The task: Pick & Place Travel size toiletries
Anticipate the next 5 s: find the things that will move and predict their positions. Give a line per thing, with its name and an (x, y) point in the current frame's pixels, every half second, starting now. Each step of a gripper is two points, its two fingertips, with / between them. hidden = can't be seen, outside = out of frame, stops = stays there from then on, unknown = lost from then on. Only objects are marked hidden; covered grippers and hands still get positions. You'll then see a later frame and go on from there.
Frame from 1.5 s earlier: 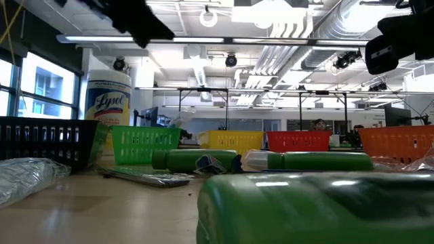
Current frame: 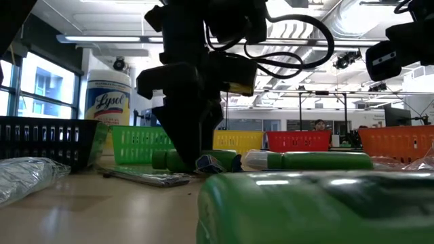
green travel bottle: (195, 161) (208, 158) (207, 58) (146, 6) (115, 17) (100, 45) (94, 49) (91, 46) (95, 40) (101, 30) (124, 18)
robot's left gripper: (204, 165)/(193, 168) (207, 163)/(202, 164) (210, 60)/(202, 55) (158, 11)/(148, 4) (123, 17)/(114, 11) (111, 50)/(102, 46) (104, 51)/(95, 47) (103, 49)/(93, 45) (102, 49)/(93, 45) (107, 49)/(99, 45) (128, 13)/(125, 9)
robot's right gripper: (389, 33)/(389, 33) (389, 33)/(389, 33) (389, 33)/(389, 33) (393, 31)/(392, 32) (391, 25)/(391, 25) (384, 28)/(384, 28) stops

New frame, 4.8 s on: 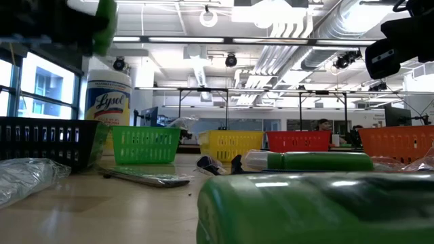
green travel bottle: (104, 24) (153, 9) (194, 25) (219, 59) (231, 89) (232, 112) (231, 132) (226, 144) (223, 150) stops
yellow basket: (231, 146) (231, 146) (231, 146) (231, 146) (231, 146) (231, 146) (231, 146) (225, 146) (222, 146) stops
robot's left gripper: (116, 27)/(111, 21) (160, 5)/(160, 4) (202, 25)/(202, 29) (221, 68)/(217, 74) (233, 88)/(226, 94) (232, 118)/(224, 123) (233, 125)/(224, 130) (231, 139)/(222, 144) (230, 139)/(221, 144) (233, 134)/(214, 144) (224, 68)/(207, 82)
robot's right gripper: (384, 28)/(384, 28) (384, 25)/(384, 25) (393, 21)/(392, 21) (395, 20)/(395, 20) (395, 21)/(395, 21) (396, 26)/(395, 26) stops

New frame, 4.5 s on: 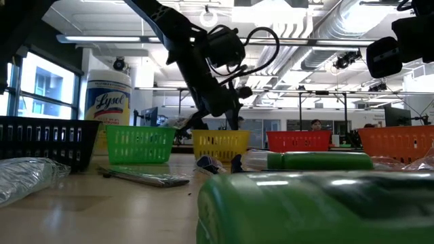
robot's left gripper: (233, 134)/(214, 144) (224, 68)/(207, 82) outside (149, 18)/(148, 17) (130, 37)/(130, 37) (118, 66)/(118, 66) (116, 76)/(116, 76) (115, 78)/(115, 78) (115, 78)/(115, 78) (114, 73)/(114, 73) (108, 10)/(108, 10)
robot's right gripper: (396, 26)/(395, 26) (397, 25)/(396, 26) (391, 30)/(391, 30) (387, 31)/(387, 31) (386, 33)/(385, 33) (378, 39)/(378, 39) (369, 41)/(369, 41) (369, 42)/(369, 42) (361, 39)/(360, 39) (343, 46)/(343, 46) (349, 38)/(348, 38)

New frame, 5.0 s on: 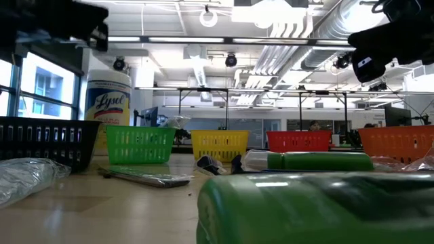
toothbrush in clear wrapper: (24, 180) (24, 180) (24, 180) (24, 180) (24, 180) (17, 172) (18, 119) (48, 20) (74, 28) (101, 36) (103, 41)
robot's left gripper: (108, 10)/(108, 10) (141, 5)/outside (112, 25)/outside (84, 113)/outside (49, 192)/outside (28, 218)/outside outside outside outside (116, 27)/(115, 26) (110, 38)/(109, 37)
robot's right gripper: (349, 38)/(348, 38) (349, 44)/(349, 44) (353, 42)/(353, 42) (355, 45)/(355, 46) (355, 46)/(355, 46) (355, 46)/(355, 46) (358, 44)/(358, 45) (359, 47)/(358, 47) stops

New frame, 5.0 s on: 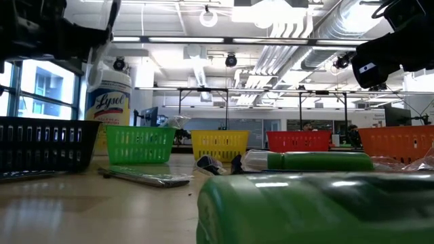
toothbrush in clear wrapper: (103, 41) (103, 45) (105, 46) (105, 46) (105, 47) (105, 48) (105, 48) (105, 47) (111, 31) (141, 56) (160, 82)
robot's left gripper: (110, 38)/(109, 37) (110, 46)/(109, 45) (110, 49)/(110, 48) (110, 50)/(109, 49) (110, 52)/(109, 51) (110, 53)/(109, 53) (110, 53)/(109, 53) (110, 52)/(109, 51) (119, 29)/(118, 28) (148, 57)/(147, 57) (168, 81)/(167, 81)
robot's right gripper: (357, 48)/(357, 48) (357, 49)/(356, 49) (347, 54)/(347, 54) (347, 52)/(347, 52) (343, 54)/(343, 54) (343, 53)/(343, 53) (343, 53)/(343, 53) (343, 52)/(343, 52) (343, 49)/(343, 49) stops

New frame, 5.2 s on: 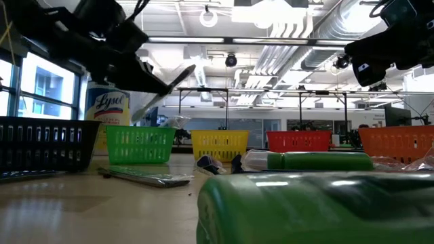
toothbrush in clear wrapper: (165, 92) (156, 106) (152, 114) (149, 118) (149, 123) (154, 127) (156, 125) stops
robot's left gripper: (170, 90)/(169, 90) (160, 105)/(159, 105) (153, 114)/(152, 114) (149, 118)/(148, 119) (150, 119)/(147, 119) (159, 109)/(152, 109) (155, 55)/(149, 52) (135, 65)/(135, 65) (133, 63)/(133, 63) (132, 67)/(132, 67) (131, 67)/(131, 67)
robot's right gripper: (345, 47)/(345, 47) (348, 47)/(348, 47) (347, 47)/(347, 47) (347, 47)/(347, 47) (347, 47)/(347, 47) (347, 47)/(347, 47) (348, 57)/(348, 57) (352, 67)/(352, 67) (339, 47)/(339, 47) (300, 95)/(300, 95) (303, 148)/(289, 149)

